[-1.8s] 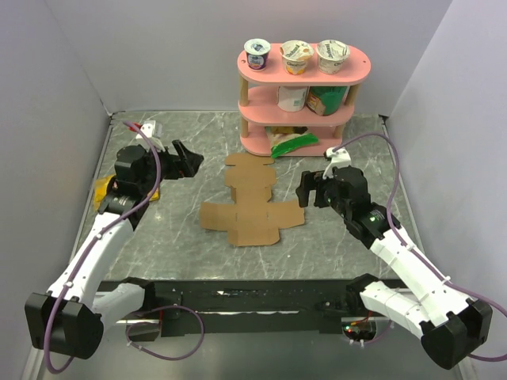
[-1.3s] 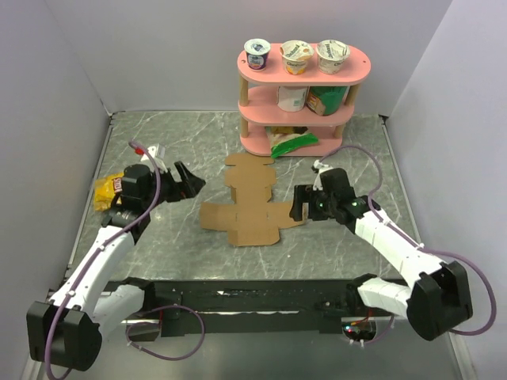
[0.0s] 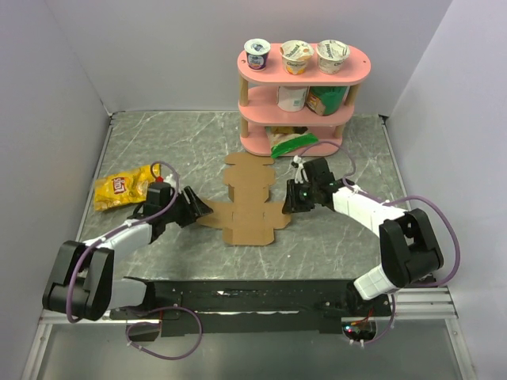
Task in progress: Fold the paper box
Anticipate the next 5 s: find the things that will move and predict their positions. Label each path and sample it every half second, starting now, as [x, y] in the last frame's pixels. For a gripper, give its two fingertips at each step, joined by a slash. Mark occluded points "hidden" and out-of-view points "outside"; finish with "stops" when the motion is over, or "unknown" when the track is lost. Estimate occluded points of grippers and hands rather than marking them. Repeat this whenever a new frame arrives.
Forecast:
brown cardboard box blank: [248, 203] [243, 202] [246, 201] [249, 202] [252, 202] [254, 203] [254, 203] [255, 211] [257, 217] [257, 216] [262, 212]
robot's left gripper: [201, 216]/[211, 210] [214, 209]/[216, 208] [224, 208]/[226, 207] [225, 204]/[227, 204] [218, 208]/[220, 208] [218, 203]/[221, 204] [218, 203]/[222, 205] [199, 193]/[224, 199] [190, 209]/[213, 204] [209, 237]/[226, 230] [226, 231]/[229, 229]
robot's right gripper: [283, 211]/[287, 211] [275, 209]/[275, 209] [260, 207]/[260, 207] [257, 210]/[276, 207] [277, 187]/[300, 186] [265, 199]/[286, 196] [261, 197]/[279, 198] [269, 193]/[269, 193] [289, 218]/[289, 218] [288, 220]/[288, 220] [286, 221]/[286, 221]

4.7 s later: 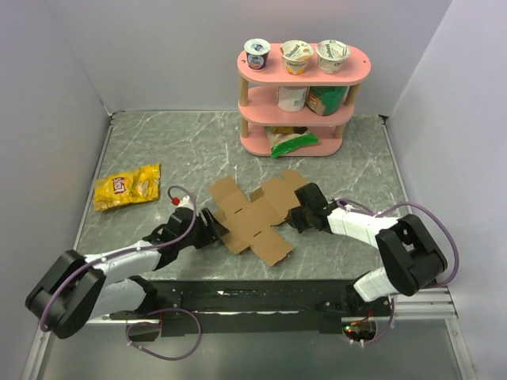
brown cardboard box blank: [257, 215] [265, 210] [268, 206] [262, 214] [256, 223] [250, 230] [251, 232] [251, 233] [248, 233] stops
robot's left gripper: [215, 237]/[228, 230] [228, 218]/[228, 218] [230, 194]/[230, 194] [221, 185]/[221, 185] [231, 190]/[231, 190] [237, 195]/[237, 195] [239, 196]/[239, 196] [241, 195]/[241, 195] [237, 190]/[247, 205] [210, 165]/[235, 176] [177, 213]/[199, 206]
robot's right gripper: [287, 219]/[287, 219] [285, 221]/[285, 223] [301, 194]/[320, 210] [297, 200]/[317, 209] [292, 204]/[311, 212] [283, 172]/[298, 177] [276, 192]/[286, 195] [272, 200]/[277, 199] [275, 207]/[275, 207] [283, 211]/[283, 211] [281, 210]/[282, 210]

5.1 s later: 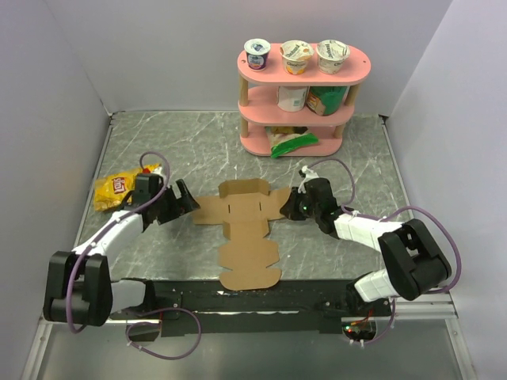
brown cardboard box blank: [246, 230] [245, 230] [246, 231] [249, 233] [248, 236] [245, 243] [241, 249] stops
robot's left gripper: [178, 215]/[199, 206] [196, 214]/[204, 210] [213, 204]/[213, 204] [215, 202]/[215, 202] [214, 205]/[214, 205] [212, 208]/[212, 208] [211, 210]/[211, 210] [211, 211]/[211, 211] [213, 211]/[213, 211] [215, 211]/[216, 212] [209, 200]/[230, 205]
robot's right gripper: [281, 210]/[281, 210] [278, 210]/[278, 210] [277, 203]/[298, 202] [264, 160]/[278, 158] [252, 178]/[262, 174] [252, 201]/[260, 195] [252, 212]/[257, 205] [250, 218]/[255, 212] [247, 223]/[254, 214] [245, 231]/[255, 217] [251, 216]/[259, 208]

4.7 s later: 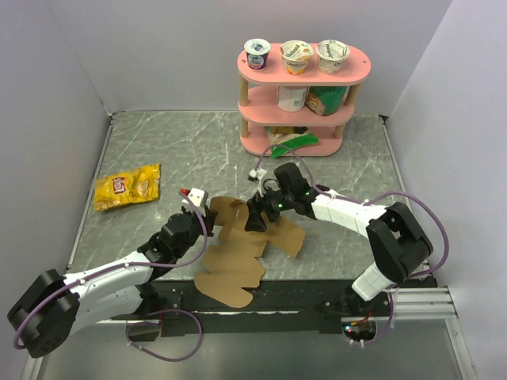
brown cardboard box blank: [242, 249] [239, 249] [238, 238] [238, 220] [238, 222] [238, 221] [241, 222] [243, 224] [244, 226] [244, 228] [247, 230]
robot's left gripper: [215, 211]/[216, 211] [209, 195]/[232, 200] [198, 210]/[220, 206] [216, 232]/[220, 231] [232, 231]/[234, 231] [230, 230]/[240, 227] [205, 219]/[226, 214] [196, 188]/[216, 187] [209, 173]/[225, 177] [225, 185]/[227, 186] [228, 195]/[228, 195]
robot's right gripper: [245, 229]/[254, 215] [254, 212]/[260, 205] [258, 203]/[258, 203] [261, 189]/[261, 189] [245, 199]/[245, 199] [241, 207]/[241, 207] [254, 199]/[254, 199] [257, 198]/[257, 198] [257, 199]/[257, 199] [255, 201]/[255, 201] [257, 204]/[257, 204]

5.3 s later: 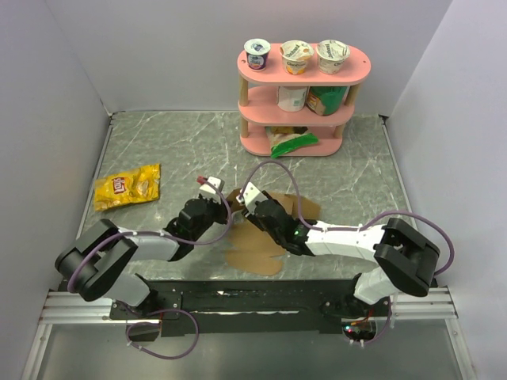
brown cardboard box blank: [264, 229] [272, 228] [276, 234] [277, 236] [279, 237] [288, 236] [306, 233] [299, 225] [296, 223] stops
robot's left gripper: [232, 201]/[232, 201] [235, 204]/[235, 204] [235, 209]/[235, 209] [235, 211]/[235, 211] [237, 215]/[237, 215] [241, 217]/[248, 219] [230, 212]/[253, 223] [205, 217]/[226, 220] [219, 222]/[237, 227] [243, 213]/[260, 222] [253, 209]/[270, 218]
robot's right gripper: [257, 212]/[266, 203] [255, 217]/[271, 203] [253, 207]/[276, 208] [269, 199]/[283, 213] [268, 199]/[278, 211] [275, 197]/[275, 197] [283, 204]/[283, 204] [280, 195]/[280, 195] stops

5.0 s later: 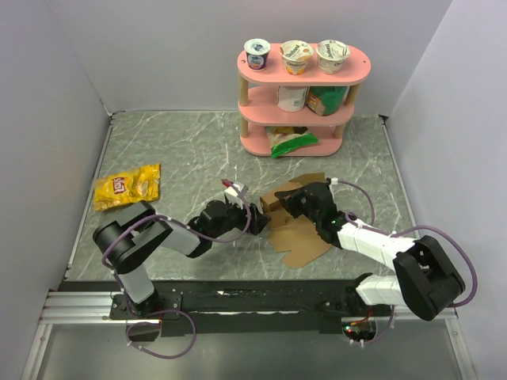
brown cardboard box blank: [299, 219] [298, 220] [298, 220] [297, 221] [296, 219] [292, 222] [284, 219] [261, 225] [253, 238] [250, 245] [248, 249]
robot's left gripper: [253, 209]/[270, 218] [255, 203]/[274, 213] [257, 202]/[276, 212] [257, 201]/[275, 210] [263, 200]/[277, 204] [265, 197]/[269, 197] [257, 193]/[257, 193] [243, 194]/[243, 194] [245, 213]/[245, 213] [240, 224]/[240, 224] [241, 223]/[241, 223]
robot's right gripper: [277, 194]/[277, 194] [277, 194]/[277, 194] [280, 194]/[280, 194] [280, 194]/[280, 194] [282, 192]/[282, 192] [280, 193]/[280, 193] [278, 194]/[287, 210] [294, 181]/[313, 190] [265, 213]/[286, 196] [253, 227]/[270, 207] [259, 220]/[262, 216]

